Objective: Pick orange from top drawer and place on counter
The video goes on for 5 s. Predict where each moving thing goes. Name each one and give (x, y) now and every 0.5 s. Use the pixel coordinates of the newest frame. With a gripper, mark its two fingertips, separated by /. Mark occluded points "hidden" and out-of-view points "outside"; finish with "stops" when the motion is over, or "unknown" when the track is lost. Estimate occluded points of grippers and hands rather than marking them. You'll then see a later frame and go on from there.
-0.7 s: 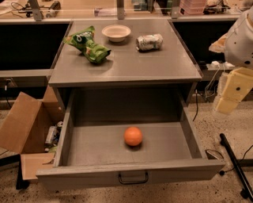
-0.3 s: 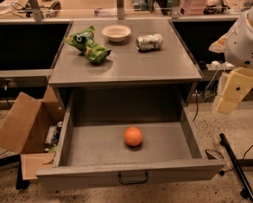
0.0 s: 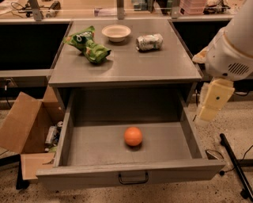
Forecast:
orange: (133, 136) (133, 136) (133, 136) (133, 136) (133, 136) (133, 136) (133, 136) (133, 136) (133, 136) (134, 134) (143, 125)
robot gripper: (201, 123)/(193, 59) (172, 138)/(167, 80) (155, 147)/(152, 92) (146, 150)/(144, 99) (140, 149)/(138, 104) (134, 149)/(133, 107) (131, 151)/(131, 111) (132, 152)/(133, 114) (131, 149)/(133, 120) (131, 146)/(132, 125) (140, 136)/(141, 116)

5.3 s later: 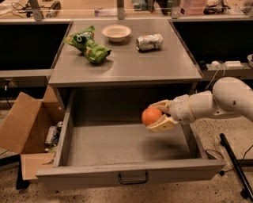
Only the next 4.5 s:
orange: (152, 117) (152, 113) (151, 98) (150, 76) (149, 60) (147, 55) (145, 53) (144, 53) (142, 55) (142, 56)
robot gripper: (148, 128)/(149, 107) (147, 124)/(149, 103) (146, 109)/(148, 88) (144, 87)/(147, 65) (141, 71)/(146, 50) (139, 64)/(145, 46) (137, 60)/(144, 44) (136, 60)/(143, 45) (135, 61)/(142, 47) (134, 63)/(141, 48)

